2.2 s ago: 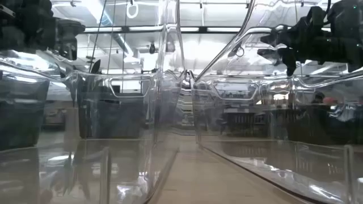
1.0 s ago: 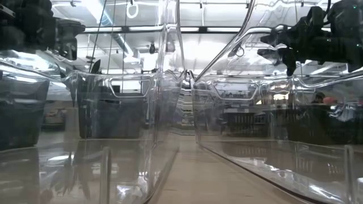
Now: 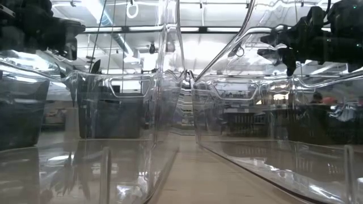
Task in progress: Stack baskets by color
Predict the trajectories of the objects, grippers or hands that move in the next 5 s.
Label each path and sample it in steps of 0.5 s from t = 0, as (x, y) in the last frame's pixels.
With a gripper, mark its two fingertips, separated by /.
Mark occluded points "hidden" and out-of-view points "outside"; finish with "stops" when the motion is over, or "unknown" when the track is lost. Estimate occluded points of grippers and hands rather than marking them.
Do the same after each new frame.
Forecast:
robot's right gripper: (261, 39)/(257, 51) (261, 39)/(257, 51) (261, 39)/(257, 51) (261, 35)/(257, 46) (259, 36)/(259, 45) (258, 44)/(257, 54) (245, 36)/(241, 47) (258, 16)/(248, 32) outside (249, 42)/(232, 50) (238, 72)/(223, 76)

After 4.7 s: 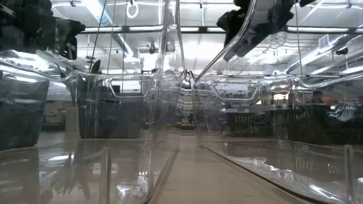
clear plastic bin: (286, 107) (286, 105) (286, 103) (284, 95) (276, 69) (244, 24) (201, 52) (198, 64) (197, 82) (199, 98) (201, 101)
clear plastic bin: (192, 112) (192, 112) (192, 112) (192, 112) (192, 112) (192, 112) (192, 112) (192, 112) (195, 112) (200, 111) (202, 111)
robot's right gripper: (240, 55)/(225, 61) (241, 92)/(227, 93) (242, 102)/(236, 102) (239, 94)/(238, 95) (232, 55)/(232, 55) (203, 6)/(203, 6) (199, 25)/(199, 25) (199, 38)/(199, 38) (199, 68)/(199, 68) (197, 90)/(197, 90) (197, 93)/(196, 93)

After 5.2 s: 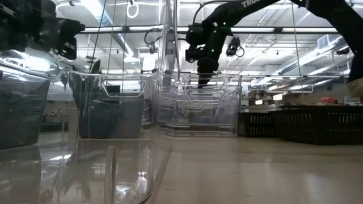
clear plastic bin: (86, 103) (86, 103) (86, 103) (86, 103) (86, 103) (87, 103) (93, 99) (112, 84) (120, 59) (149, 35) (183, 10)
robot's right gripper: (197, 90)/(196, 90) (175, 57)/(173, 62) (148, 35)/(148, 44) (131, 32)/(136, 43) (123, 71)/(129, 76) (134, 89)/(139, 91) (141, 89)/(141, 89) (149, 56)/(149, 56) (155, 30)/(155, 30) outside outside

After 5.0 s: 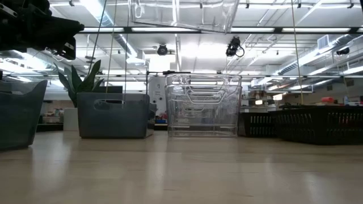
clear plastic bin: (183, 10) (198, 22) (205, 34) (204, 52) (204, 68) (206, 79) (208, 77) (208, 81) (207, 84) stops
robot's right gripper: outside (202, 6)/(202, 6) (206, 20)/(206, 20) (202, 32)/(201, 32) (202, 46)/(202, 46) (204, 62)/(204, 62) (206, 71)/(206, 71) (206, 71)/(206, 72) (208, 73)/(209, 76) (202, 65)/(204, 67) (181, 30)/(183, 36)

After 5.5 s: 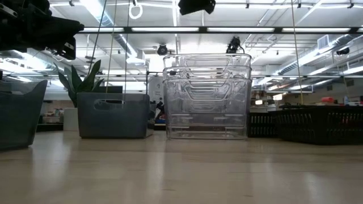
robot's left gripper: (80, 26)/(78, 24) (80, 26)/(78, 24) (81, 26)/(78, 24) (81, 26)/(78, 23) (80, 26)/(79, 24) (80, 30)/(79, 29) (82, 44)/(81, 43) (81, 43)/(81, 42) (43, 53)/(42, 51) (22, 65)/outside (14, 77)/outside
robot's right gripper: (180, 5)/(180, 12) (206, 10)/(204, 16) (223, 28)/(223, 30) (239, 46)/(238, 47) (254, 50)/(254, 50) (268, 46)/(267, 46) (289, 16)/(289, 16) (286, 35)/(285, 36) stops

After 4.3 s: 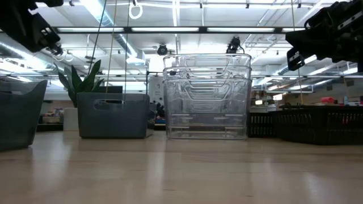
gray translucent basket: (18, 114) (18, 114) (18, 114) (19, 115) (30, 103) (56, 72) (82, 41) (104, 50) (110, 74) (108, 75) (107, 78)
robot's left gripper: (35, 48)/(23, 39) (3, 79)/outside (2, 92)/outside outside outside (27, 58)/(26, 58) (96, 40)/(95, 40) (117, 61)/(117, 61) (122, 82)/(122, 82) (124, 87)/(123, 87) (123, 87)/(123, 87)

